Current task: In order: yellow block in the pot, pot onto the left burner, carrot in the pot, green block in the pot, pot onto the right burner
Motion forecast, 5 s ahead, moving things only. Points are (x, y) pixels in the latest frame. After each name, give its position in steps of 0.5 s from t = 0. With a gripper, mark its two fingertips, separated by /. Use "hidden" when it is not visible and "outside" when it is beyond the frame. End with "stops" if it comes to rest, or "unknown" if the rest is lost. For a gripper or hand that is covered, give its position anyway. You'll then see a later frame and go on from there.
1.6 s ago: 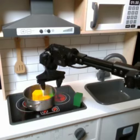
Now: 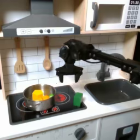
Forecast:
gripper: (63, 80)/(74, 79) (69, 81)/(81, 80) (75, 84)/(87, 84) (79, 89)/(91, 90) (78, 93)/(90, 93) (77, 93)/(89, 93) (76, 95)/(88, 95) (75, 94)/(87, 95) (75, 94)/(87, 94) (75, 93)/(87, 94) (77, 92)/(89, 93)

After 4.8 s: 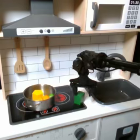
green block: (79, 98) (79, 98) (79, 98) (79, 98) (80, 98) (81, 99) (82, 99) (82, 95) (78, 90) (70, 89) (62, 88)
gripper: (77, 92)/(89, 93) (76, 90)/(88, 91) (76, 90)/(87, 92) (75, 91)/(87, 92) (76, 94)/(88, 95) (77, 97)/(88, 98) (79, 99)/(87, 100) (80, 97)/(86, 98) (74, 89)/(80, 90) (66, 90)/(73, 90) (60, 90)/(66, 89)

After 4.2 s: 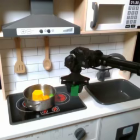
green block: (75, 90) (67, 88) (59, 87) (54, 85) (53, 83) (54, 86) (54, 88) (53, 88) (50, 90) (49, 92) (48, 94)
gripper: (71, 89)/(77, 90) (63, 90)/(69, 90) (55, 89)/(62, 88) (49, 83)/(56, 83) (50, 82)/(56, 82) (51, 85)/(57, 84) (50, 88)/(56, 86) (48, 87)/(54, 86) (44, 84)/(51, 82) (45, 84)/(57, 82) (49, 87)/(61, 85)

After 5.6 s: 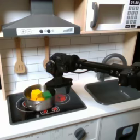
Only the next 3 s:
orange toy carrot: (40, 100) (43, 99) (47, 98) (50, 96) (55, 93) (57, 93) (57, 93)
green block: (47, 95) (50, 94) (54, 93) (57, 93) (62, 90) (64, 90) (64, 90)
steel pot: (40, 98) (43, 97) (46, 95) (50, 94) (55, 91) (57, 91) (58, 91)
yellow block: (36, 95) (40, 94) (43, 92) (47, 91) (52, 89) (55, 88) (55, 88)
gripper: (54, 92)/(65, 90) (58, 93)/(61, 92) (60, 93)/(60, 93) (64, 91)/(64, 91) (69, 88)/(70, 88) (71, 87)/(72, 87) (72, 83)/(81, 82)

